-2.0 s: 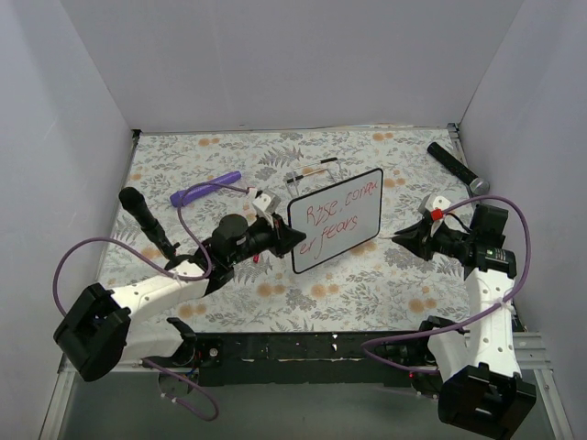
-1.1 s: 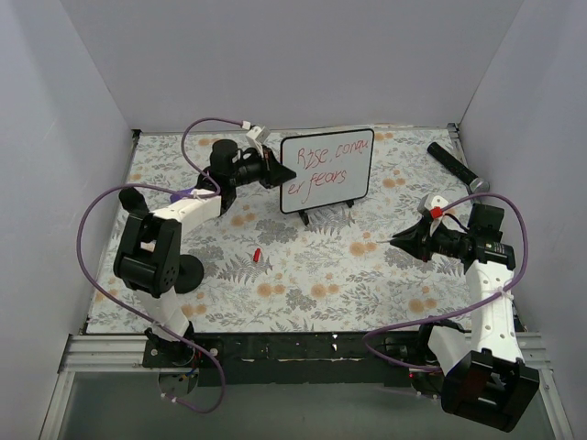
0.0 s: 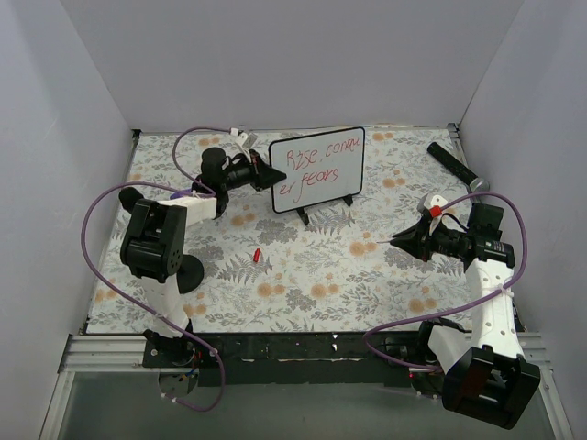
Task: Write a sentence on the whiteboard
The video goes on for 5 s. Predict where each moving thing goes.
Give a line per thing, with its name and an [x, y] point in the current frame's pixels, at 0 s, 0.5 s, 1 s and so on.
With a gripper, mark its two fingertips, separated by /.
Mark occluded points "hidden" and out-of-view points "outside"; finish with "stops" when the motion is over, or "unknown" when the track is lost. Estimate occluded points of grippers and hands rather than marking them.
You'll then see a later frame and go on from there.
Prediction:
whiteboard with red writing: [317, 170] [310, 175] stops
white marker pen: [399, 240] [399, 240] [399, 240] [399, 240] [399, 240] [399, 240] [399, 240] [399, 240] [399, 240] [398, 241] [383, 250]
robot's left gripper: [284, 175]/[285, 175] [278, 186]/[279, 187] [269, 187]/[280, 194] [258, 180]/[276, 189] [239, 182]/[262, 187] [241, 207]/[262, 205] [266, 242]/[285, 242] [255, 248]/[271, 248] [254, 254]/[261, 255] [265, 253]/[269, 254] [306, 265]/[310, 267]
robot's right gripper: [391, 239]/[392, 237] [391, 239]/[392, 237] [391, 239]/[393, 237] [391, 239]/[393, 237] [392, 239]/[393, 237] [391, 239]/[393, 237] [392, 239]/[393, 237] [392, 239]/[393, 237] [392, 239]/[393, 237] [392, 239]/[393, 237] [378, 246]/[379, 244]

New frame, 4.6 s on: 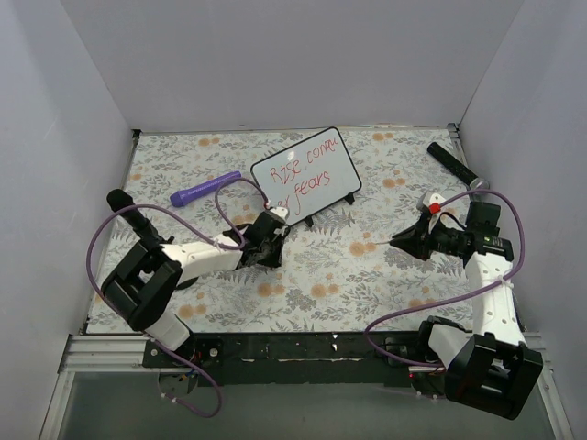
red marker cap: hidden hidden [330, 275] [332, 276] [332, 278] [333, 279] [334, 278] [336, 277] [338, 274] [341, 271] [344, 267]
white marker pen: [397, 241] [378, 253] [361, 262] [358, 264] [357, 264] [356, 265] [355, 265] [355, 266] [356, 264] [358, 261] [360, 257]
robot's left gripper: [276, 259]/[279, 260] [313, 268]/[316, 270] [330, 274]/[333, 277] [331, 275]/[334, 278] [332, 279]/[334, 282] [332, 279]/[334, 282] [333, 278]/[335, 281] [336, 276]/[338, 279] [338, 274]/[340, 277] [341, 268]/[343, 271] [345, 265]/[347, 268]
robot's right gripper: [390, 239]/[391, 237] [374, 248]/[375, 246] [354, 262]/[354, 260] [352, 263]/[352, 261] [352, 261]/[352, 260] [351, 263]/[352, 262] [350, 265]/[350, 264] [349, 266]/[350, 265] [349, 266]/[349, 265] [348, 264]/[349, 262] [350, 261]/[351, 259]

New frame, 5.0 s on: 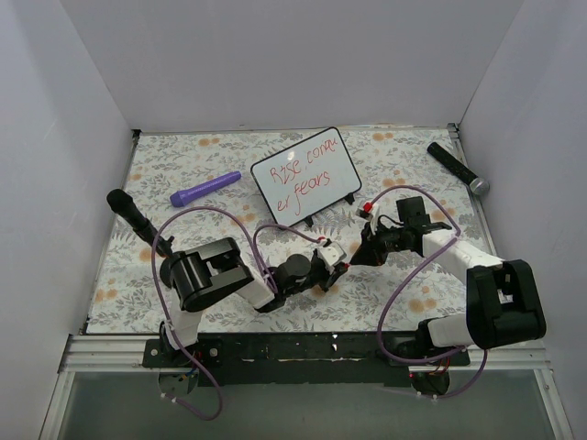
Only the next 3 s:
red marker cap: [344, 267] hidden hidden [378, 246] stops
white marker pen: [360, 257] [359, 253] [359, 250] [379, 241] [401, 238] [402, 245] [402, 248]
robot's left gripper: [345, 265]/[348, 268] [344, 263]/[346, 266] [348, 255]/[349, 258] [338, 242]/[351, 264] [312, 228]/[337, 250] [285, 223]/[311, 237] [272, 181]/[298, 185]
robot's right gripper: [350, 261]/[351, 259] [347, 259]/[348, 257] [348, 253]/[349, 252] [369, 241]/[370, 240] [392, 240]/[403, 234] [400, 220]/[416, 210] [396, 225]/[413, 211]

